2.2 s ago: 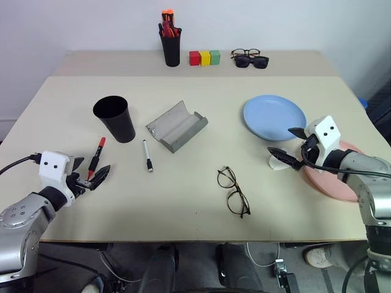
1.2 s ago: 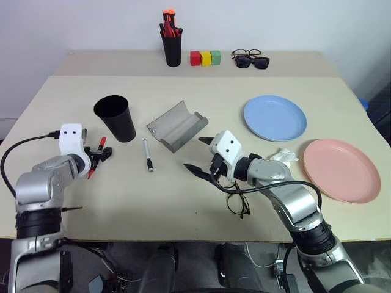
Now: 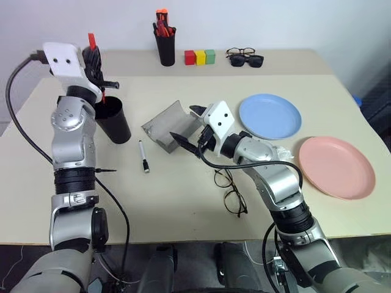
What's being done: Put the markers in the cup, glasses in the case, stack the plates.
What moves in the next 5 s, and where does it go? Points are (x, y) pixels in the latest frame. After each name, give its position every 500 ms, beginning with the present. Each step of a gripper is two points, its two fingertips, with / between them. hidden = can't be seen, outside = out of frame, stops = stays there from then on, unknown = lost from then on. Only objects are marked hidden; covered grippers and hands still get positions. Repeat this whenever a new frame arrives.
red and black marker: (98, 68) hidden (106, 120) (106, 120) (106, 120) hidden (106, 120) hidden hidden (112, 115) (112, 115)
white marker with black cap: (147, 156) (147, 156) (147, 156) (143, 156) (137, 157) (123, 115) (96, 54) hidden hidden (123, 123) (123, 123)
left gripper: (88, 48)/(97, 46) (83, 61)/(107, 59) (107, 100)/(137, 105) (126, 132)/(149, 138) (125, 144)/(139, 146) (120, 104)/(128, 103) (89, 43)/(98, 42) (89, 66)/(108, 67) (114, 94)/(132, 97) (157, 125)/(168, 131) (175, 148)/(179, 151)
right gripper: (170, 132)/(189, 107) (172, 133)/(191, 108) (186, 130)/(206, 105) (195, 135)/(212, 109) (193, 146)/(207, 119) (189, 146)/(202, 118) (181, 141)/(195, 112) (174, 138)/(190, 109) (180, 139)/(196, 110) (195, 142)/(211, 114) (207, 150)/(223, 124)

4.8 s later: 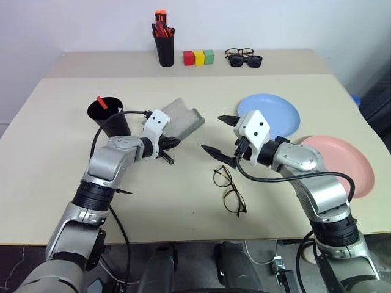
gray glasses case: (175, 125) (183, 148) (181, 150) (181, 151) (181, 152) (181, 152) (182, 152) (181, 155) (178, 162) (176, 170) (175, 175)
tortoiseshell glasses: (233, 192) (233, 192) (233, 192) (214, 175) (194, 158) (184, 153) (181, 158) (180, 160) (177, 162) hidden hidden
left gripper: (176, 139)/(181, 142) (173, 161)/(177, 166) (168, 158)/(170, 173) (155, 159)/(160, 171) (141, 160)/(150, 170) (134, 156)/(143, 163) (155, 132)/(158, 134) (179, 124)/(182, 126) (179, 136)/(181, 139) (175, 150)/(178, 152) (175, 157)/(178, 160)
right gripper: (201, 145)/(217, 117) (217, 157)/(233, 134) (229, 191)/(246, 175) (212, 174)/(222, 162) (195, 157)/(199, 150) (185, 149)/(185, 141) (190, 153)/(192, 136) (212, 162)/(218, 145) (228, 156)/(236, 143) (244, 144)/(250, 134) (258, 141)/(265, 133)

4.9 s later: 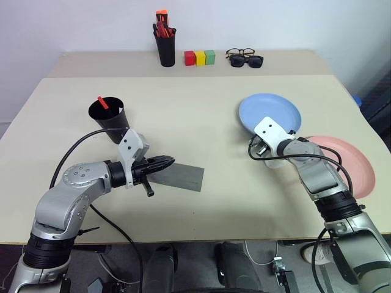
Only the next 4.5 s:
blue plate: (270, 116) (309, 142) (347, 168) stops
crumpled white tissue: (282, 159) (282, 159) (282, 159) (284, 157) (284, 156) (285, 154) (285, 152) (286, 150) hidden hidden
left gripper: (173, 158)/(175, 161) (185, 155)/(188, 157) (198, 152)/(201, 154) (190, 155)/(193, 157) (189, 152)/(192, 154) (187, 152)/(190, 153) (185, 152)/(188, 154) (184, 152)/(186, 154) (182, 151)/(185, 153) (177, 148)/(179, 150)
right gripper: (255, 137)/(260, 130) (270, 156)/(284, 143) (286, 174)/(309, 156) (274, 172)/(298, 151) (280, 173)/(296, 146) (278, 166)/(293, 143) (275, 158)/(289, 140) (273, 150)/(285, 138) (283, 140)/(292, 131) (315, 125)/(321, 118)

